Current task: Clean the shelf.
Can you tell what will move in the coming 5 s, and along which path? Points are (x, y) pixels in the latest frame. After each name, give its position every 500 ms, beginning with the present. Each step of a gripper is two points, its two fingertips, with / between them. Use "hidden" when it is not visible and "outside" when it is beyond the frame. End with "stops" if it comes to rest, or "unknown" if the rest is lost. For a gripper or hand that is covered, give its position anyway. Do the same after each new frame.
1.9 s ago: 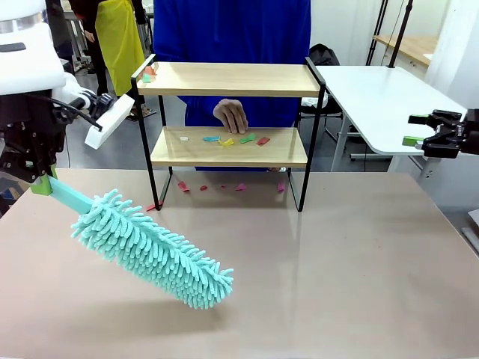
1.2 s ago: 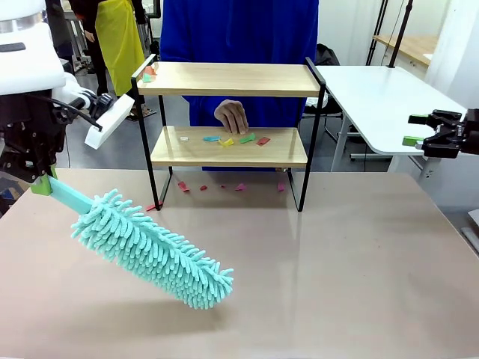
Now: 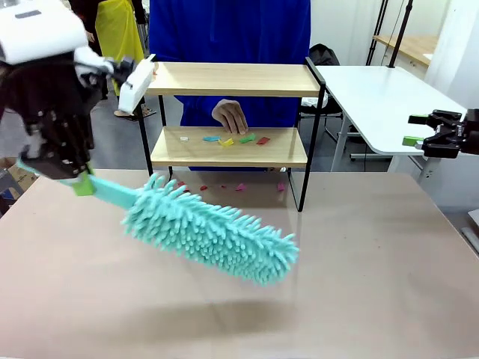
teal microfiber duster: (189, 223) (213, 188) (238, 153) (241, 150) (274, 135) (284, 136) (289, 145) (286, 150) (257, 153) (177, 157) (162, 157)
yellow paper scrap: (227, 142) hidden hidden hidden hidden hidden hidden (227, 142) hidden (141, 153) (119, 207)
blue paper scrap: (212, 138) hidden hidden hidden hidden hidden hidden (212, 138) hidden hidden (177, 188)
red paper scrap: (263, 141) hidden hidden hidden hidden hidden hidden (263, 141) (263, 141) hidden (175, 192)
robot's left gripper: (91, 191)/(94, 186) (170, 160)/(166, 156) (186, 158)/(182, 154) (205, 164)/(199, 161) (254, 155)/(248, 153) (284, 164)/(278, 164) (303, 181)/(297, 181) (306, 187)/(300, 187) (273, 190)/(267, 190) (177, 201)/(171, 201) (155, 197)/(148, 197)

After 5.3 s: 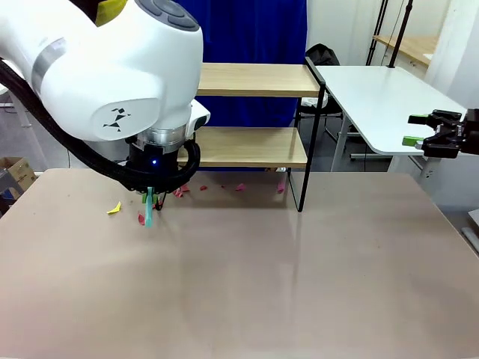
teal microfiber duster: (166, 156) (201, 140) (210, 179) (149, 207) (113, 225) (115, 226) (115, 226) (115, 226) (115, 226) (115, 226) (136, 221)
robot's left gripper: (153, 199)/(147, 198) (187, 167)/(181, 167) (152, 208)/(148, 205) (53, 230)/(52, 225) (11, 220)/(12, 214) stops

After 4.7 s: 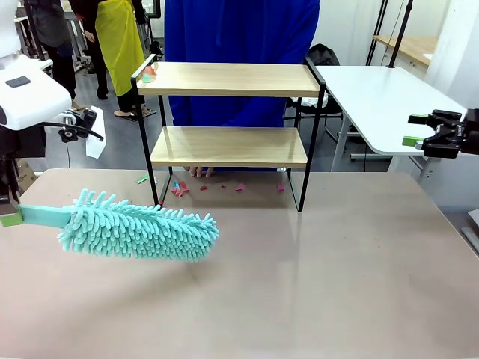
teal microfiber duster: (115, 226) (151, 218) (189, 213) (236, 223) (247, 223) (258, 218) (271, 213) (281, 209) (280, 205) (279, 202) (272, 200)
robot's left gripper: (13, 222)/(14, 215) (24, 219)/(24, 213) (124, 225)/(122, 221) (201, 239)/(196, 236) (203, 238)/(198, 235) (256, 247)/(249, 246) (281, 247)/(275, 247) (294, 234)/(288, 235) (300, 221)/(294, 221) (302, 229)/(297, 230) (303, 230)/(298, 231)

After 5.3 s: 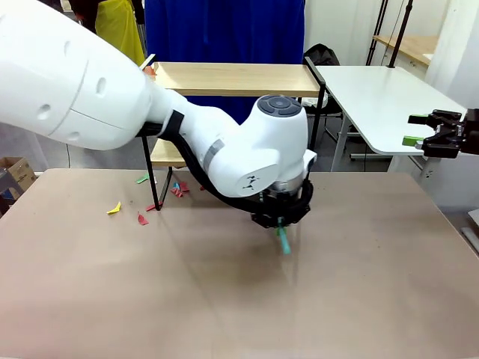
teal microfiber duster: (266, 200) (213, 206) (169, 213) (172, 210) (177, 208) (168, 210) (131, 233) (115, 238) (110, 240) (109, 239) (115, 236)
red paper scrap: (177, 192) hidden hidden hidden hidden hidden (165, 194) stops
red paper scrap: (183, 186) hidden hidden hidden hidden hidden (167, 188) stops
robot's left gripper: (284, 231)/(279, 231) (216, 243)/(211, 243) (149, 254)/(144, 253) (154, 249)/(148, 248) (166, 233)/(161, 232) (129, 245)/(124, 243) (56, 265)/(52, 261) outside outside outside (0, 258)/outside

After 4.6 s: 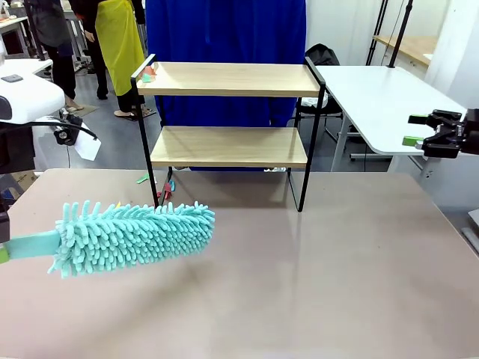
teal microfiber duster: (109, 239) (116, 235) (165, 183) (217, 174) (219, 175) (221, 177) (221, 177) (221, 177) (219, 177) stops
robot's left gripper: outside (8, 250)/(7, 244) (73, 188)/(73, 183) (129, 180)/(129, 176) (133, 186)/(134, 181) (133, 186)/(134, 181) (133, 185)/(134, 181) (133, 185)/(134, 181) (131, 186)/(132, 181) (132, 186)/(132, 181) (127, 193)/(132, 166)
robot's right gripper: (409, 120)/(405, 139) (399, 112)/(399, 132) (365, 96)/(385, 117) (321, 120)/(337, 135) (318, 120)/(332, 133) (323, 144)/(334, 159) (306, 159)/(315, 175) (275, 169)/(282, 181) (270, 173)/(273, 177) (271, 182)/(274, 185) (273, 181)/(275, 184)

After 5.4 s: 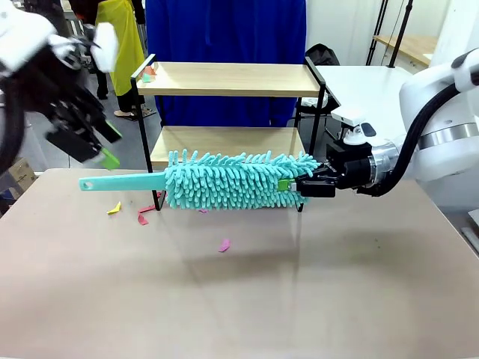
teal microfiber duster: (219, 181) (219, 181) (224, 140) (264, 49) (354, 13) (383, 61) (412, 109) (410, 122) stops
robot's left gripper: (115, 169)/(119, 139) (34, 145)/(51, 115) (25, 149)/(42, 119) stops
robot's right gripper: (272, 182)/(275, 185) (272, 182)/(275, 185) (276, 164)/(279, 168) (330, 57)/(331, 60) (428, 35)/(424, 36) outside (446, 121)/(441, 120) (427, 136)/(422, 136) (432, 139)/(427, 138) stops

